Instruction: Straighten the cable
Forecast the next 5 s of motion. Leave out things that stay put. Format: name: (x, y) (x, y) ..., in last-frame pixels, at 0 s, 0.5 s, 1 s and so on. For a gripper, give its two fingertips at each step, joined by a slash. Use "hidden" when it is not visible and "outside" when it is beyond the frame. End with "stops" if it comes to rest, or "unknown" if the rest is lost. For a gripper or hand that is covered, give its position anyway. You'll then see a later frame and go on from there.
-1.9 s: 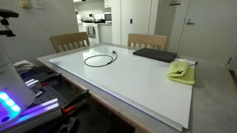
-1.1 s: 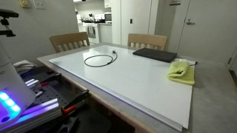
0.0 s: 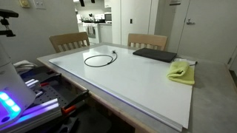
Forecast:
gripper: (94, 3)/(84, 6) (105, 19)/(94, 20) (108, 21)/(97, 22) (110, 23)/(98, 24) (115, 28)/(105, 29) (117, 33)/(107, 33) (116, 36)/(107, 36) (117, 35)/(108, 36) (115, 37)/(107, 40) (114, 40)/(107, 43) (115, 41)/(108, 44)

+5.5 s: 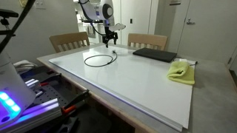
black cable: (101, 60) (101, 60) (101, 60) (101, 60) (101, 60) (101, 60) (102, 60) (104, 59) (104, 59) (106, 59) (106, 60)
white power adapter: (111, 51) (111, 51) (111, 51) (111, 51) (111, 51) (112, 51) (113, 50) (120, 45) (121, 45) (128, 46) (134, 48)
gripper: (115, 45)/(108, 48) (114, 47)/(107, 50) (115, 49)/(108, 52) (115, 49)/(108, 52) (115, 50)/(108, 53) (113, 52)/(109, 54) (114, 51)/(111, 53) (122, 46)/(118, 48) (121, 47)/(116, 48) (132, 47)/(127, 49) (136, 48)/(131, 50)

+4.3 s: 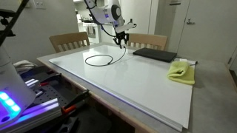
black cable: (105, 59) (107, 59) (106, 60) (104, 60) (103, 61) (101, 62) (101, 64) (101, 64) (102, 65) (104, 65) (104, 66)
white power adapter: (123, 45) (134, 47) (134, 48) (134, 50) (134, 52) (134, 56) (136, 63) (137, 67) (138, 69) (140, 72) (141, 74)
gripper: (125, 46)/(121, 49) (137, 47)/(132, 50) (137, 49)/(132, 52) (139, 51)/(133, 53) (138, 52)/(132, 55) (138, 57)/(133, 60) (138, 66)/(136, 67) (137, 70)/(136, 70) (138, 72)/(138, 72) (141, 75)/(141, 74) (142, 77)/(141, 75)

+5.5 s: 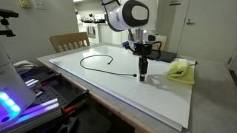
gripper: (142, 80)/(141, 77) (141, 84)/(139, 79) (137, 69)/(132, 67) (130, 53)/(123, 57) (130, 53)/(120, 57) (127, 55)/(117, 54) (123, 53)/(112, 50) (122, 53)/(111, 49) (123, 52)/(113, 46) (123, 53)/(111, 50) (121, 54)/(109, 51)

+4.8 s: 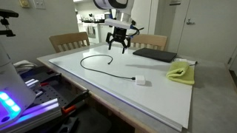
gripper: (123, 53)/(110, 50) (118, 56)/(106, 53) (116, 59)/(104, 56) (117, 61)/(106, 59) (118, 62)/(106, 60) (117, 63)/(107, 61) (116, 63)/(111, 62) (115, 63)/(106, 61) (114, 64)/(103, 62) (111, 64)/(106, 63) (108, 63)/(107, 63)

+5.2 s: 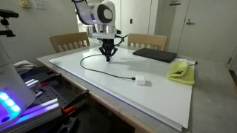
black cable: (104, 67) (104, 67) (104, 67) (103, 67) (102, 66) (100, 66) (97, 66) (97, 65) stops
gripper: (109, 61)/(108, 61) (109, 62)/(108, 62) (111, 63)/(109, 63) (112, 57)/(111, 57) (111, 57)/(110, 57) (103, 53)/(102, 53) (101, 52)/(100, 52) (100, 51)/(99, 51) (95, 47)/(95, 48) (93, 47)/(92, 47) (90, 45)/(90, 46)

